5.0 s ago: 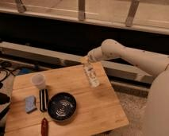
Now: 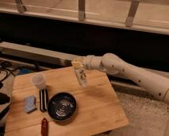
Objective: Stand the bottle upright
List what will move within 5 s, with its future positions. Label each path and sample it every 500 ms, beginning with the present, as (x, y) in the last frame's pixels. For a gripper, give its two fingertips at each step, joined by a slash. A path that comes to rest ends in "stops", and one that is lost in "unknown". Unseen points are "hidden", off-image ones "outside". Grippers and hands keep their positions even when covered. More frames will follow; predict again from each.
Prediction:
clear plastic bottle: (81, 75) (80, 75) (80, 76) (79, 76) (79, 76) (79, 77) (78, 77) (78, 78) (77, 78) stops
robot's right gripper: (72, 62)/(73, 61) (71, 64)/(72, 63) (70, 64)/(71, 63) (70, 62)/(71, 61) (70, 63)/(71, 62) (70, 64)/(71, 63) (70, 65)/(71, 64) (69, 65)/(70, 64) (70, 66)/(71, 65) stops

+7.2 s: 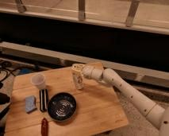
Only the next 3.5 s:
robot's right gripper: (72, 68)/(73, 67) (72, 68)/(73, 67) (72, 68)/(73, 66) (70, 71)/(75, 64) (72, 68)/(73, 67) (72, 68)/(73, 67) (72, 68)/(73, 67) (69, 66)/(69, 65)

